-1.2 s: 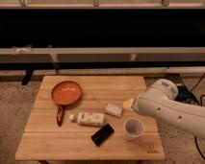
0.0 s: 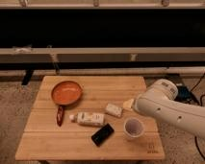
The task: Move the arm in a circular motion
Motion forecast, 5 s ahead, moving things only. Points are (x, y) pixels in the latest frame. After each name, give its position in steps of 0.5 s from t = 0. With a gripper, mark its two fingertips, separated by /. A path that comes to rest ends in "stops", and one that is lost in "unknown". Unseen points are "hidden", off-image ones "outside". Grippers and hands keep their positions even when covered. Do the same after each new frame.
robot's right gripper: (125, 106)/(149, 114) (125, 106)/(149, 114) (125, 106)/(150, 113) (123, 91)/(146, 95) (107, 78)/(128, 79) (88, 82)/(107, 79) (71, 99)/(91, 92) (66, 117)/(87, 105) (79, 117)/(102, 108) (103, 96)/(125, 93) (113, 80)/(134, 78)

